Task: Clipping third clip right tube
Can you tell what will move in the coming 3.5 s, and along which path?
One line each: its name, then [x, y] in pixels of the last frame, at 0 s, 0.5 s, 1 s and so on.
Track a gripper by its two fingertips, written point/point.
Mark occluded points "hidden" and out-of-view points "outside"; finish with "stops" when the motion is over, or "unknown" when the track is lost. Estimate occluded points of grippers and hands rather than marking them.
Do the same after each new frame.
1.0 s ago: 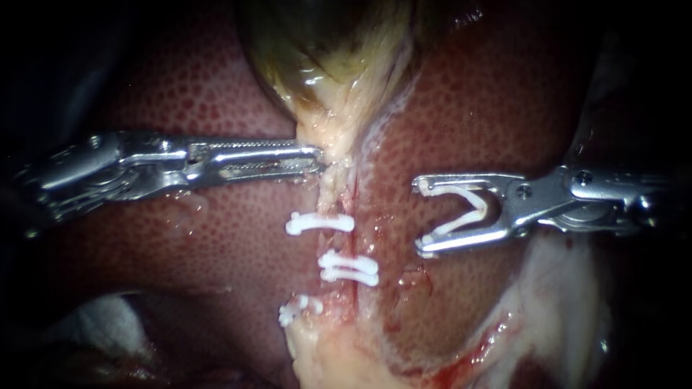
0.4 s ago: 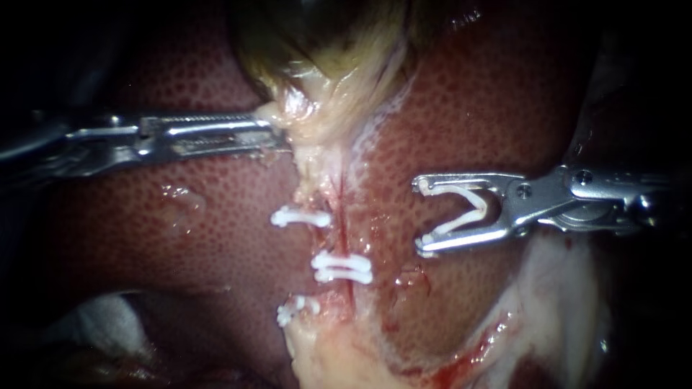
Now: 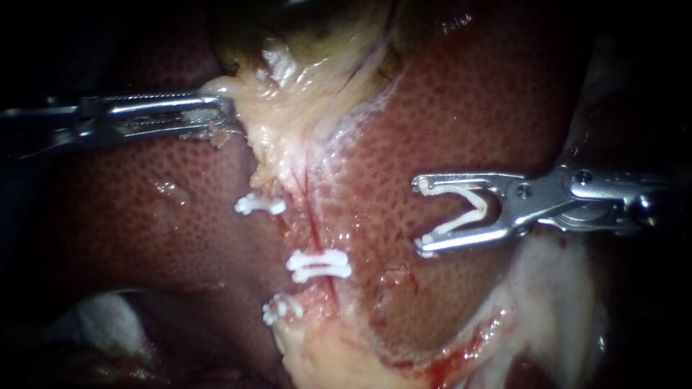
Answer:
white surgical clip: [454, 212] [403, 214] [357, 219] [326, 235] [317, 233] [317, 227] [319, 218] [319, 213]
right gripper: [414, 182]/[417, 250] [366, 186]/[365, 248] [325, 195]/[320, 251] [299, 211]/[291, 267] [291, 210]/[281, 263] [292, 204]/[280, 256] [293, 204]/[281, 236] [290, 206]/[280, 221]

